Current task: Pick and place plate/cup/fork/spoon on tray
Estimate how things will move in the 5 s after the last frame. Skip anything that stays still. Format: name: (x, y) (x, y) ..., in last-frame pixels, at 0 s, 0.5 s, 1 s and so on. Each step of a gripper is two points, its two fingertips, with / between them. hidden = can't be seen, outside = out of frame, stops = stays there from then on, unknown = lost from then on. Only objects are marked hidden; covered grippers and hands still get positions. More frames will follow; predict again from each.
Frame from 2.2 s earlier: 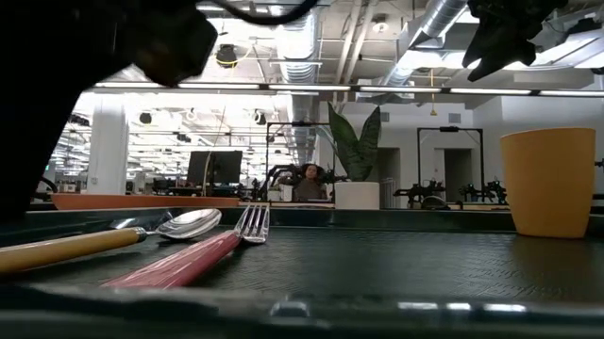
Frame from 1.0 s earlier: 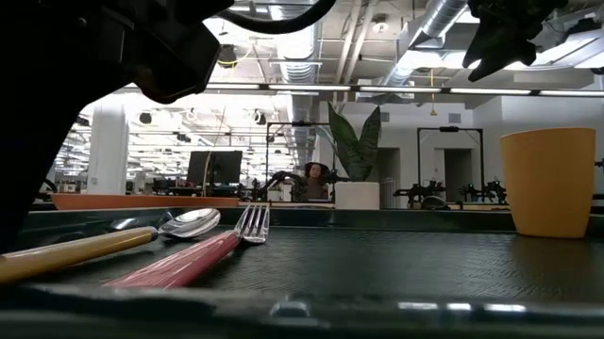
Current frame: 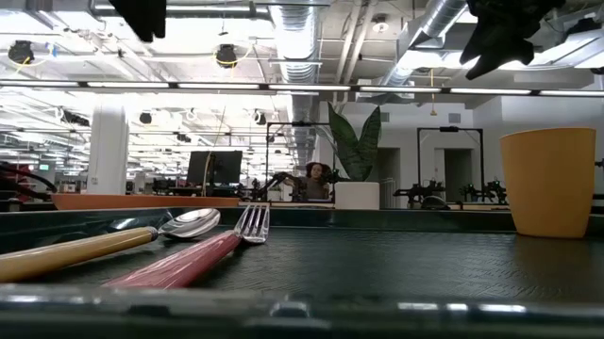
orange plate: (145, 202) (145, 202) (152, 202) (160, 202) (172, 197) (217, 157) (247, 97) (302, 54) (333, 66) (330, 85) (331, 92)
robot's left gripper: (152, 43)/(159, 41) (142, 98)/(161, 101) (115, 172)/(134, 174) (116, 213)/(131, 216) (128, 201)/(128, 201) (158, 149)/(158, 149) (177, 116)/(177, 116) (224, 95)/(224, 95) (251, 115)/(251, 115) (241, 124)/(241, 124) (243, 123)/(243, 123)
robot's right gripper: (460, 65)/(468, 80) (452, 68)/(461, 82) (445, 85)/(456, 96) (444, 89)/(455, 100) (444, 89)/(455, 100) (444, 89)/(455, 100) (445, 87)/(455, 99) (441, 68)/(450, 85) (412, 48)/(420, 72) (399, 65)/(408, 87) (404, 48)/(412, 70)

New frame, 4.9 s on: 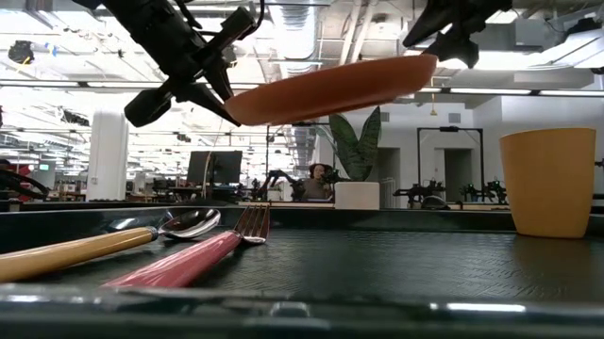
orange plate: (331, 91) (330, 95) (333, 110) (346, 80) (393, 62) (459, 42) (486, 105) (506, 220) (509, 230) stops
robot's left gripper: (243, 123)/(243, 123) (243, 123)/(243, 123) (244, 122)/(245, 121) (240, 108)/(257, 85) (231, 80)/(249, 45) (206, 78)/(224, 40) (192, 94)/(211, 60) (191, 97)/(210, 64) (190, 100)/(209, 68) (192, 101)/(211, 69) outside
robot's right gripper: (405, 45)/(413, 67) (391, 76)/(406, 101) (397, 95)/(398, 97) (400, 61)/(401, 61) (409, 67)/(409, 67) (418, 76)/(418, 76) (412, 123)/(412, 123) (424, 168)/(424, 168) (432, 190)/(429, 192) (430, 180)/(420, 189) outside

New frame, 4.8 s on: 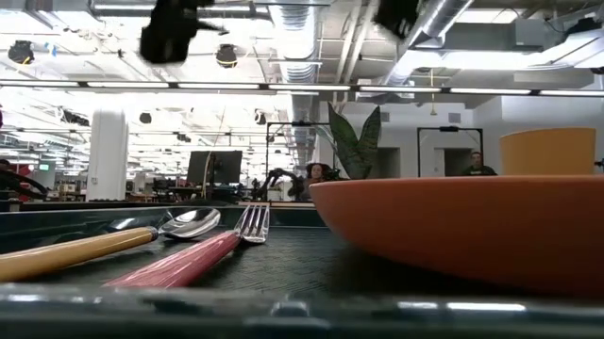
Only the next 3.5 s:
robot's left gripper: (228, 40)/outside outside (166, 28)/outside (160, 63)/(148, 35) (162, 81)/(156, 58) (162, 88)/(158, 66) stops
robot's right gripper: (392, 28)/(382, 50) outside (475, 24)/(469, 41) (469, 60)/(463, 75) (464, 95)/(461, 108) stops

